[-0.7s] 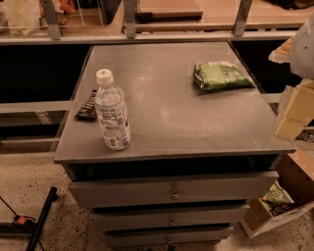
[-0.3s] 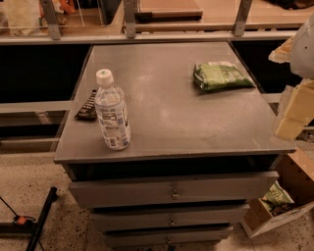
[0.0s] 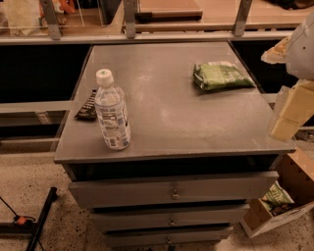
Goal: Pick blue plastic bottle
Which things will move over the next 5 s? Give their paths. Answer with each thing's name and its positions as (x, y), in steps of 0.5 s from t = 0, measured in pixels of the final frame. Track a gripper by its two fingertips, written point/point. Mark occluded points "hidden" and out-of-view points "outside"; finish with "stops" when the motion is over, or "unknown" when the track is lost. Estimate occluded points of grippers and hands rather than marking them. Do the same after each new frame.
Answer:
robot gripper: (262, 58)/(272, 137) (214, 58)/(229, 141) (192, 56)/(207, 141) (182, 53)/(195, 138) (172, 50)/(184, 136) (143, 53)/(151, 129) (129, 66)/(136, 133) (122, 79)/(130, 139) (117, 80)/(124, 142) (111, 78)/(116, 145) (108, 82)/(109, 141)

